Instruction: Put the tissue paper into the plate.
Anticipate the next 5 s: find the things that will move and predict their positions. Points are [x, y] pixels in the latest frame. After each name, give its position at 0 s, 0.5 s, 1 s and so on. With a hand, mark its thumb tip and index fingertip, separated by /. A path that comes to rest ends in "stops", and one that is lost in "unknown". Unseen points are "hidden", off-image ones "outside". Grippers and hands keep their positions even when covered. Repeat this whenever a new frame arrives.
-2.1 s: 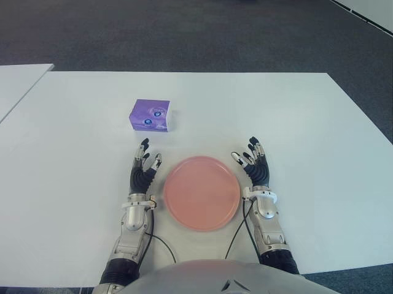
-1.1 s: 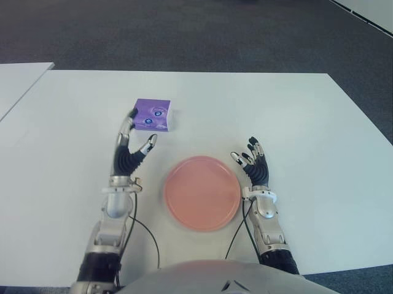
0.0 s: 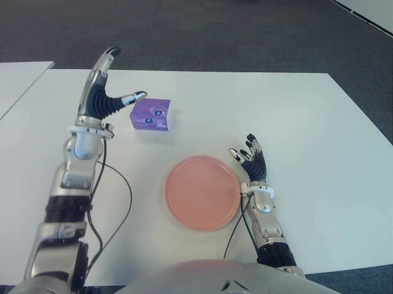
purple tissue pack: [151, 115] [151, 115] [151, 115] [151, 115] [151, 115] [150, 114] [151, 115] [155, 118] [158, 129] [159, 144] [159, 155]
left robot hand: [146, 94]/[120, 49] [154, 87]/[137, 51] [160, 111]/[153, 82] [157, 129]/[156, 102] [156, 131]/[156, 105] [155, 131]/[155, 106] [158, 133]/[157, 108] [160, 136]/[160, 111] [158, 143]/[161, 121] [154, 156]/[161, 134] [150, 169]/[162, 147]

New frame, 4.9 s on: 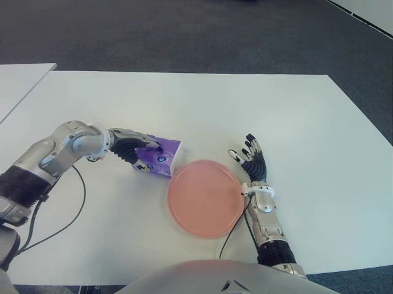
purple tissue pack: [158, 156] [160, 148] [161, 148] [161, 148] stops
left robot hand: [150, 171]/[161, 148] [150, 163]/[163, 142] [149, 165]/[165, 142] [148, 165]/[166, 143] [149, 166]/[168, 142] [159, 166]/[177, 134] [172, 153]/[184, 110] [172, 146]/[183, 98] [170, 149]/[180, 107] [167, 156]/[176, 124] [163, 163]/[174, 133]

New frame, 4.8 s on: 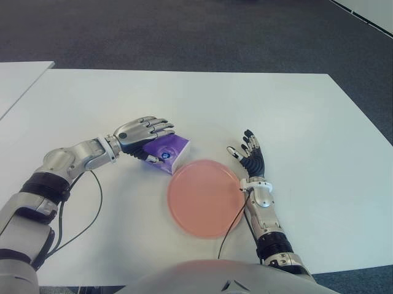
left robot hand: [164, 162]/[174, 132] [160, 164]/[172, 133] [162, 166]/[174, 134] [164, 166]/[177, 136] [164, 170]/[178, 139] [165, 176]/[179, 145] [162, 178]/[178, 148] [162, 179]/[178, 149] [163, 180]/[178, 149] [162, 178]/[178, 149] [161, 173]/[177, 145]

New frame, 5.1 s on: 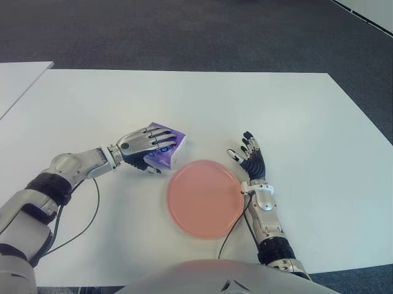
purple tissue pack: [161, 145] [160, 143] [163, 140] [169, 137] [175, 134] [176, 134] [173, 134] [170, 135] [168, 136] stops
left robot hand: [161, 172]/[176, 144] [161, 170]/[175, 141] [165, 166]/[177, 139] [167, 158]/[183, 140] [170, 154]/[186, 139] [170, 153]/[186, 139] [171, 154]/[183, 137] [171, 156]/[179, 135] [174, 151]/[176, 129] [179, 144]/[173, 121] [183, 139]/[172, 118]

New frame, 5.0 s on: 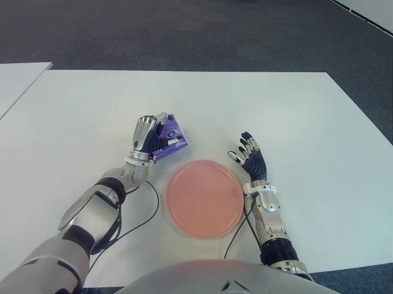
left robot hand: [183, 138]/[172, 118] [182, 140]/[173, 120] [179, 137]/[170, 115] [176, 128]/[168, 103] [173, 120]/[166, 90] [181, 125]/[178, 92] [186, 135]/[186, 107] [189, 142]/[187, 117] [190, 150]/[187, 126] [189, 151]/[182, 126] [189, 149]/[182, 123]

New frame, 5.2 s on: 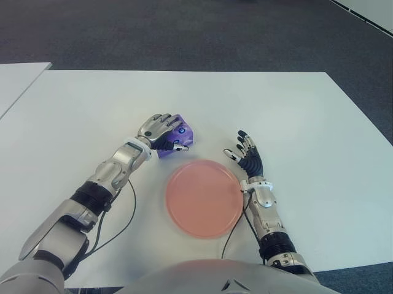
purple tissue pack: [170, 136] [170, 136] [171, 136] [169, 135] [168, 134] [167, 134] [166, 133] [165, 132] [164, 132] [163, 132] [166, 132]
left robot hand: [189, 149]/[182, 123] [189, 148]/[182, 121] [189, 151]/[184, 121] [188, 152]/[183, 121] [187, 153]/[181, 122] [187, 152]/[180, 121] [187, 150]/[179, 120] [188, 149]/[178, 119] [187, 148]/[177, 119] [186, 148]/[174, 119] [182, 142]/[182, 119]
right robot hand: [224, 150]/[241, 131] [223, 150]/[241, 131] [223, 151]/[240, 131] [223, 153]/[240, 132] [223, 155]/[240, 133] [223, 155]/[239, 133] [223, 155]/[239, 133] [223, 156]/[239, 133] [224, 157]/[240, 133] [226, 159]/[241, 134] [228, 160]/[243, 134]

